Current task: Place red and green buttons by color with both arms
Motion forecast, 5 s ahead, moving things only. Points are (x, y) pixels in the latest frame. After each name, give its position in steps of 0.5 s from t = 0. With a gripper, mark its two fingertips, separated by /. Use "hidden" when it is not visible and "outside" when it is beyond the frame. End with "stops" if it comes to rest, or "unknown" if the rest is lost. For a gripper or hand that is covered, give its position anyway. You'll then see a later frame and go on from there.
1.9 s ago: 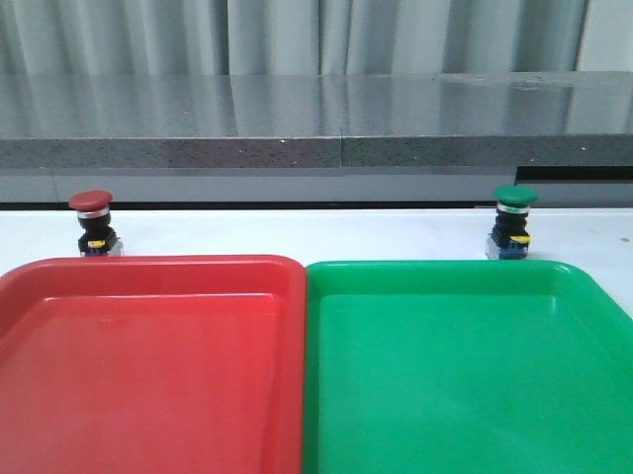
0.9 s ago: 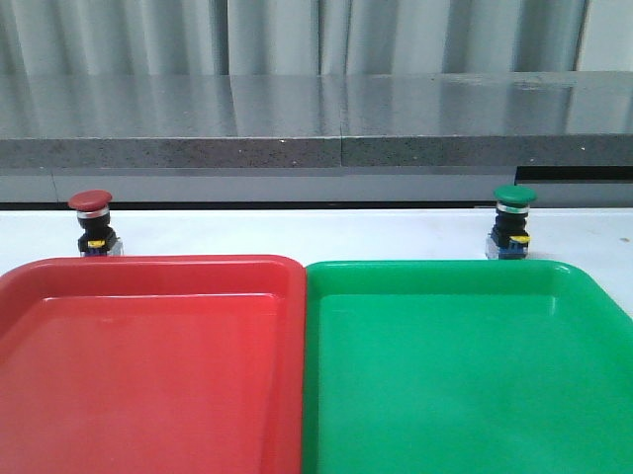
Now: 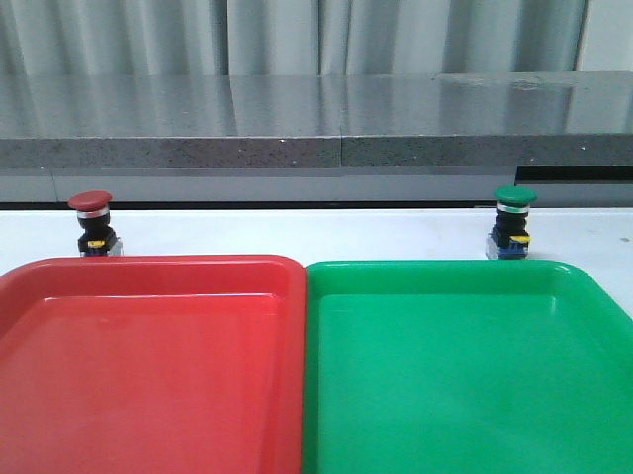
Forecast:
red push button: (95, 224) (95, 224) (95, 224) (95, 224) (95, 224) (95, 224) (93, 189) (83, 148) (94, 220) (101, 278) (119, 295)
robot's left gripper: outside outside (18, 111)/(79, 96) (111, 186)/(161, 179) (125, 242)/(172, 238) (136, 256)/(169, 253) (136, 219)/(165, 215) (123, 164)/(156, 155) (136, 251)/(172, 242) (151, 310)/(186, 303) (158, 316)/(213, 307)

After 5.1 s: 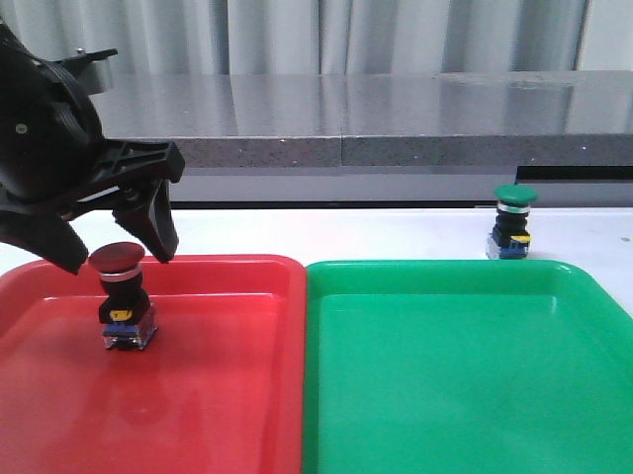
robot's left gripper: (154, 317)/(217, 306) (146, 238)/(214, 224) outside/(65, 99) outside outside outside outside stops

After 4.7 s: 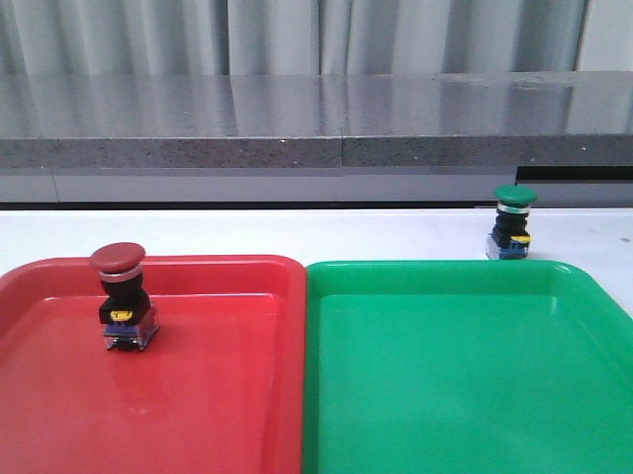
green push button: (511, 223) (511, 223) (511, 223) (511, 223) (511, 223) (511, 223) (511, 223) (511, 223) (515, 205) (517, 183) (502, 229)
robot's right gripper: outside outside outside outside outside (623, 50)/outside (497, 123)/(560, 127) (475, 202)/(531, 204) (486, 212)/(521, 214) (502, 107)/(541, 110) (461, 211)/(506, 216)

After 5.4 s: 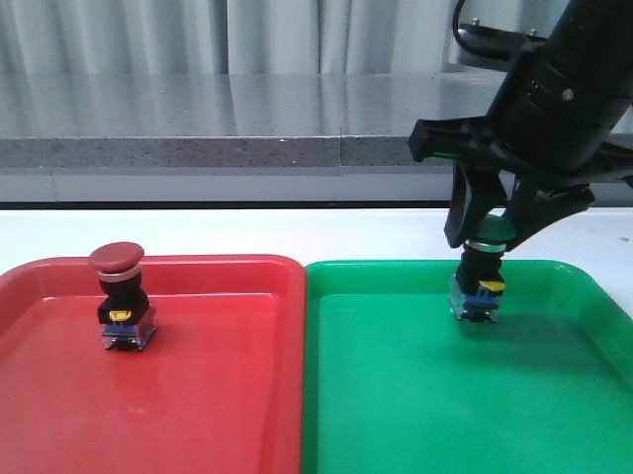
green push button: (482, 270) (481, 278) (481, 287) stops
robot's right gripper: (449, 244)/(492, 249) (446, 268)/(490, 272) (432, 240)/(501, 248) (494, 92)/(567, 99) outside outside outside stops

